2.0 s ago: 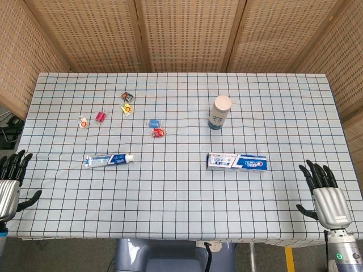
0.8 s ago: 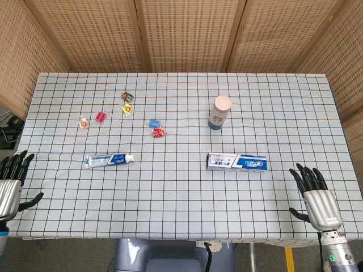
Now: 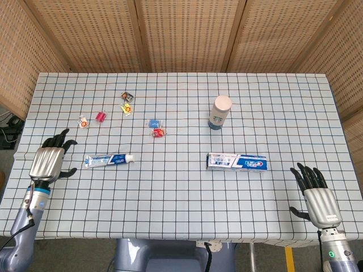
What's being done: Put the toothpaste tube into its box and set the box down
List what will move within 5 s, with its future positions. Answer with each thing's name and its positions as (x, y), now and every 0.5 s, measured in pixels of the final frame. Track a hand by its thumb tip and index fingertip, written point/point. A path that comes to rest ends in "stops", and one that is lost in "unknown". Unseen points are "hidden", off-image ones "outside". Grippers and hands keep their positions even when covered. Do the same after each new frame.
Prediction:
toothpaste tube: (109, 160) (109, 160) (109, 160) (109, 160) (111, 152) (104, 142) (93, 136) (85, 134) (79, 133) stops
toothpaste box: (237, 162) (237, 162) (237, 162) (237, 162) (237, 162) (237, 162) (237, 162) (237, 162) (237, 162) (237, 162) (229, 164)
left robot hand: (75, 169)/(77, 143) (96, 168)/(97, 146) (103, 168)/(105, 150) (108, 167)/(110, 152) (111, 158)/(113, 145) (104, 148)/(107, 135) (92, 143)/(96, 129) (84, 140)/(89, 127) (78, 139)/(82, 126) stops
right robot hand: (291, 208)/(291, 168) (292, 207)/(293, 168) (294, 207)/(296, 168) (295, 206)/(297, 167) (295, 207)/(297, 168) (288, 206)/(288, 169) (269, 198)/(265, 165) (249, 184)/(245, 155) (242, 174)/(238, 146) (243, 175)/(239, 150) (235, 173)/(235, 153)

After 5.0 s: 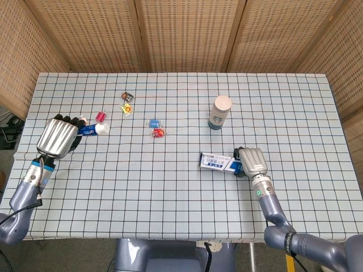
toothpaste tube: (80, 131) (91, 135) (97, 134) (103, 131) (112, 126) (121, 122) (131, 125) (138, 127) (141, 129) (145, 131) (151, 133)
toothpaste box: (229, 164) (213, 165) (205, 158) (201, 148) (203, 140) (204, 140) (204, 143) (202, 145) stops
left robot hand: (79, 138)/(83, 125) (89, 141)/(95, 127) (96, 140)/(105, 125) (104, 138)/(115, 123) (115, 134)/(125, 119) (125, 131)/(135, 116) (136, 133)/(146, 119) (143, 136)/(153, 121) (146, 137)/(156, 123) (150, 139)/(159, 125) (157, 141)/(166, 127)
right robot hand: (235, 173)/(235, 153) (221, 175)/(220, 154) (214, 169)/(214, 147) (210, 160)/(209, 138) (212, 152)/(212, 130) (213, 152)/(214, 129) (213, 154)/(214, 131) (211, 156)/(211, 133) (211, 157)/(211, 134) (211, 157)/(211, 135) (208, 158)/(208, 136)

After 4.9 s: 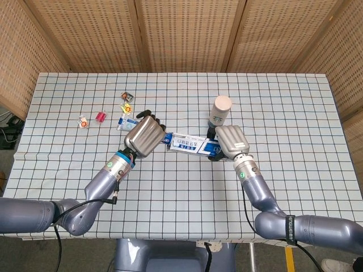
toothpaste tube: (150, 133) (155, 132) (172, 121) (182, 121) hidden hidden hidden hidden hidden hidden hidden
toothpaste box: (201, 146) (199, 147) (204, 144) (207, 138) (213, 130) (223, 126) (236, 139) (253, 154) (261, 168) (264, 177) (265, 176)
left robot hand: (155, 141)/(164, 128) (162, 141)/(170, 126) (177, 135)/(187, 122) (187, 130)/(204, 105) (185, 125)/(202, 99) (160, 119)/(166, 97) (117, 141)/(128, 119) (101, 156)/(111, 137) (94, 165)/(103, 148) (85, 170)/(92, 151) (77, 176)/(80, 147)
right robot hand: (209, 158)/(209, 135) (206, 160)/(207, 137) (205, 158)/(209, 135) (205, 152)/(212, 128) (209, 143)/(220, 122) (221, 141)/(233, 121) (237, 152)/(245, 132) (258, 165)/(261, 146) (269, 178)/(267, 158) (273, 187)/(269, 161) (273, 188)/(269, 151)

